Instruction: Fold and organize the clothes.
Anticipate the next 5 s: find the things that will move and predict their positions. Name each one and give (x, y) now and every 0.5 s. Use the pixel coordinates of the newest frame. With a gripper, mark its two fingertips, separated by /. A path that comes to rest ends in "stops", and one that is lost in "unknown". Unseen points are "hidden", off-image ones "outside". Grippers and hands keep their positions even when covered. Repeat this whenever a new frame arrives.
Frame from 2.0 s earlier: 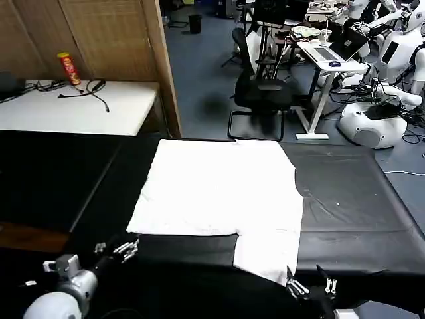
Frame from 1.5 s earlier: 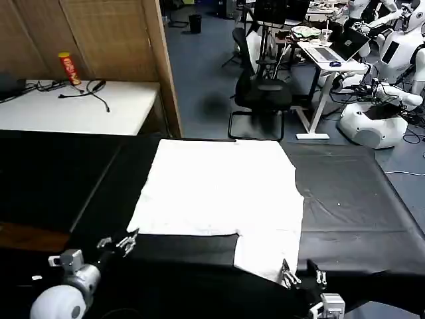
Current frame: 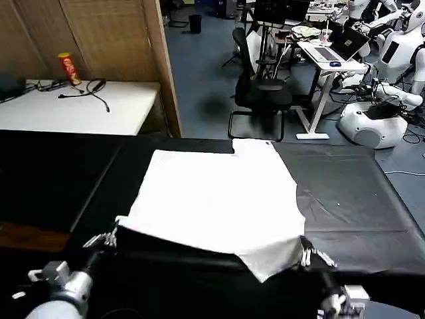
white printed T-shirt: (218, 205) (218, 198) (219, 191) (219, 189) (219, 189) (216, 199) (213, 210) stops
robot's left gripper: (122, 218)/(122, 218) (130, 205)/(130, 205) (122, 199)/(145, 199) (129, 214)/(151, 214) (137, 220)/(137, 220) (128, 226)/(128, 226) (102, 249)/(128, 249) (100, 239)/(126, 238) (122, 175)/(143, 173) (141, 162)/(159, 161) (143, 167)/(156, 166)
robot's right gripper: (299, 217)/(299, 217) (294, 191)/(294, 191) (280, 196)/(301, 195) (289, 225)/(308, 224) (298, 231)/(299, 231) (306, 242)/(307, 242) (291, 260)/(317, 255) (289, 224)/(315, 219) (280, 168)/(302, 166) (270, 158)/(289, 157) (266, 160)/(284, 159)

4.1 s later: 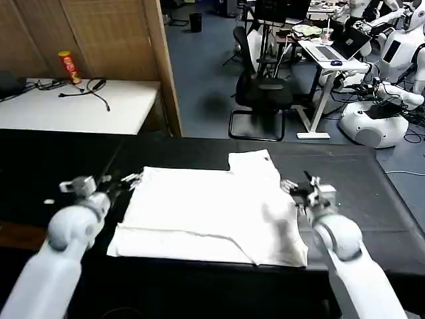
white printed T-shirt: (212, 213) (212, 213) (212, 213) (212, 213) (212, 212) (212, 211) (211, 217) (209, 226) (209, 229) stops
robot's left gripper: (127, 167)/(148, 166) (140, 163)/(158, 161) (144, 167)/(156, 167) (147, 169)/(149, 169) (149, 167)/(149, 167) (142, 161)/(142, 161) (138, 178)/(138, 178) (126, 194)/(126, 194) (122, 214)/(122, 214) (109, 224)/(132, 226) (110, 207)/(132, 207)
robot's right gripper: (276, 165)/(297, 162) (269, 159)/(288, 157) (266, 161)/(283, 160) (271, 164)/(274, 164) (274, 157)/(274, 157) (279, 157)/(279, 157) (285, 174)/(285, 174) (283, 197)/(283, 197) (286, 209)/(286, 209) (279, 226)/(301, 219) (281, 198)/(303, 194)

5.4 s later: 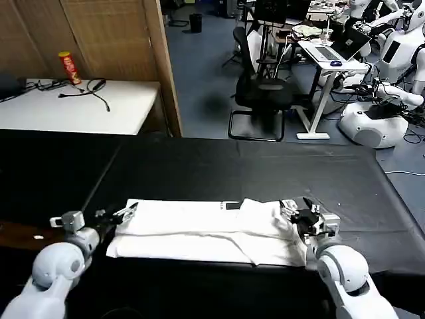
white printed T-shirt: (208, 232) (208, 232) (207, 225) (206, 219) (206, 217) (207, 217) (200, 217) (163, 214) (174, 215) (186, 216) (190, 216)
robot's left gripper: (120, 204)/(140, 202) (135, 204)/(135, 204) (138, 197)/(138, 197) (123, 186)/(142, 184) (114, 199)/(134, 196) (126, 210)/(129, 209) (131, 209)/(131, 209) (85, 195)/(85, 195) (119, 203)/(119, 203) (183, 195)/(183, 195) (216, 198)/(216, 198)
robot's right gripper: (281, 198)/(303, 196) (290, 200)/(292, 200) (288, 196)/(290, 196) (284, 190)/(304, 189) (284, 190)/(307, 189) (282, 189)/(305, 188) (283, 186)/(305, 185) (281, 186)/(304, 185) (286, 190)/(309, 189) (289, 194)/(313, 194) (289, 194)/(313, 194)

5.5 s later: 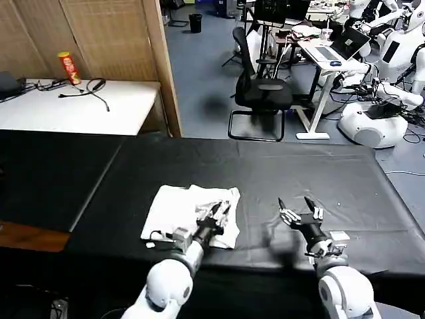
white printed T-shirt: (193, 216) (193, 216) (193, 216) (193, 216) (193, 216) (193, 216) (170, 211) (131, 203) (106, 194) (129, 198) (167, 213)
robot's left gripper: (217, 203)/(239, 208) (215, 193)/(237, 199) (170, 185)/(194, 191) (164, 192)/(188, 198) (157, 198)/(178, 199) (147, 206)/(165, 203) (157, 206)/(157, 206) (134, 195)/(134, 195) (72, 163)/(72, 163) (145, 184)/(166, 189) (197, 194)/(219, 202)
robot's right gripper: (281, 195)/(304, 193) (248, 200)/(269, 193) (203, 208)/(222, 195) (214, 193)/(234, 183) (256, 186)/(279, 180) (262, 191)/(285, 186) (259, 190)/(282, 185) (260, 193)/(284, 188) (258, 193)/(281, 188) (257, 200)/(280, 196) (230, 214)/(251, 211)

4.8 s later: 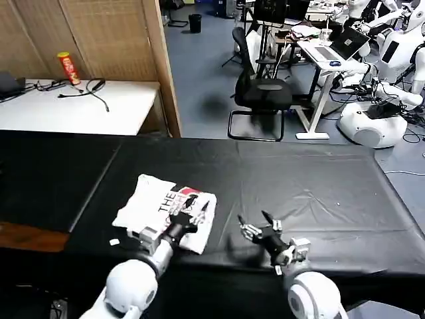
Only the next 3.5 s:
white printed T-shirt: (167, 213) (167, 213) (167, 213) (173, 210) (183, 208) (191, 206) stops
robot's left gripper: (191, 196)/(214, 203) (186, 193)/(209, 201) (177, 196)/(200, 204) (168, 199)/(192, 206) (158, 202)/(182, 207) (147, 211)/(171, 215) (125, 242)/(151, 243) (116, 257)/(143, 258)
robot's right gripper: (243, 210)/(265, 206) (214, 215)/(235, 212) (211, 212)/(216, 212) (222, 199)/(222, 199) (236, 191)/(256, 187) (260, 211)/(285, 206) (279, 247)/(307, 245) (286, 262)/(316, 261)

